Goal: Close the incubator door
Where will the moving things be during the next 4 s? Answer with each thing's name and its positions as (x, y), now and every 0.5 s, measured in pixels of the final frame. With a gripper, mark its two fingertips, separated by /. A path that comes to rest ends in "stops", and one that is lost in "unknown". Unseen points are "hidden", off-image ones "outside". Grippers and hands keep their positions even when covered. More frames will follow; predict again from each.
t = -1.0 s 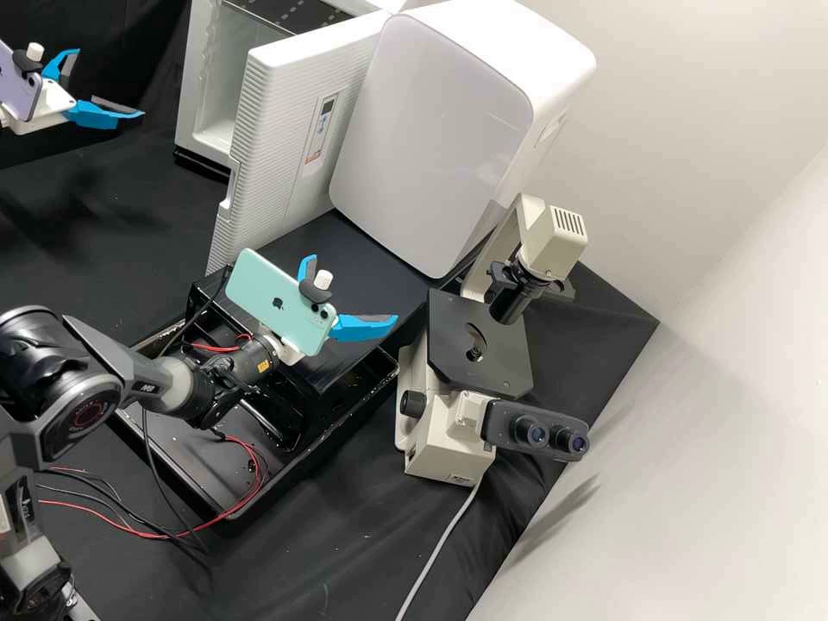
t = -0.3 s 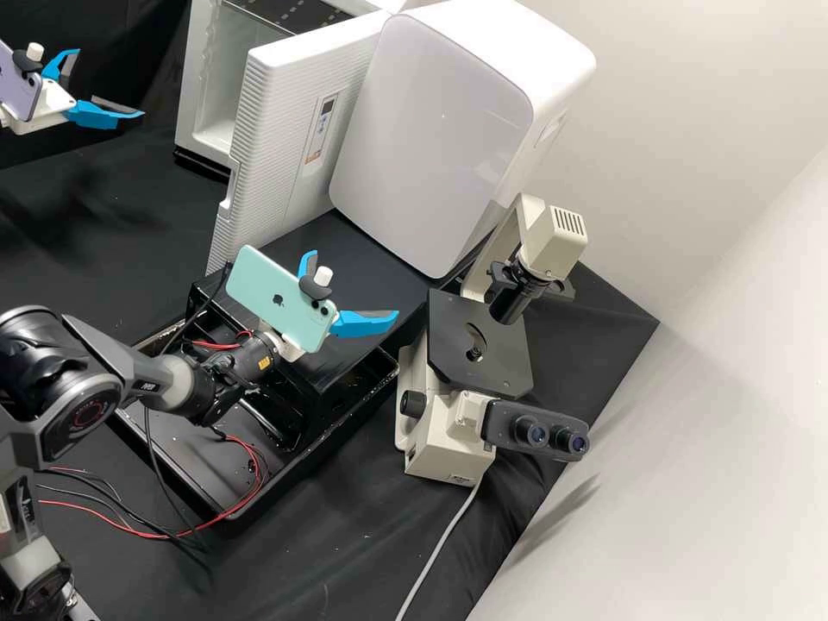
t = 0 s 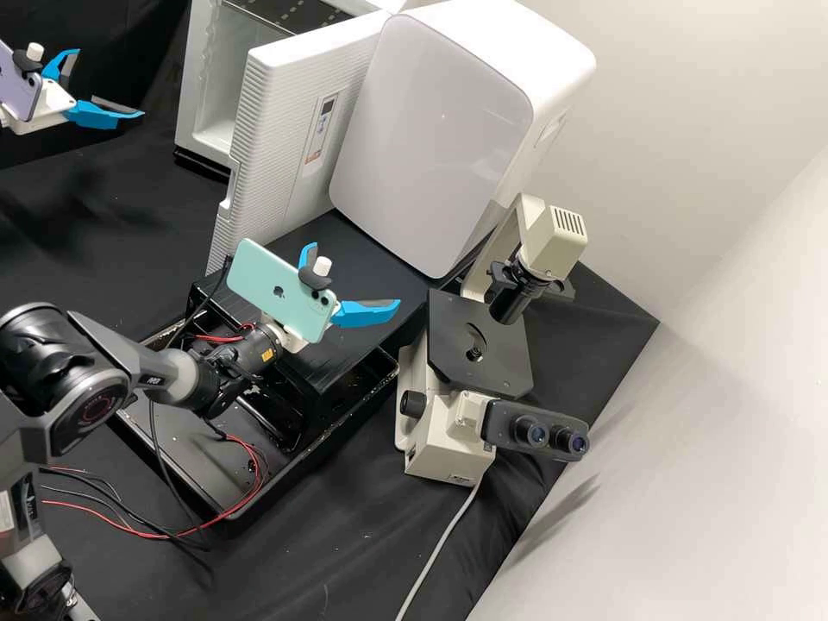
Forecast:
white ribbed incubator door: (294, 135) (294, 135) (294, 135) (294, 135) (285, 131) (265, 112) (259, 102) (262, 96) (264, 93)
robot's right gripper: (395, 305)/(329, 255) (414, 245)/(377, 219) (418, 187)/(377, 167) (391, 141)/(348, 128) (374, 99)/(330, 95) (332, 54)/(288, 60) (328, 47)/(284, 53) (357, 88)/(278, 88) (356, 114)/(269, 93)

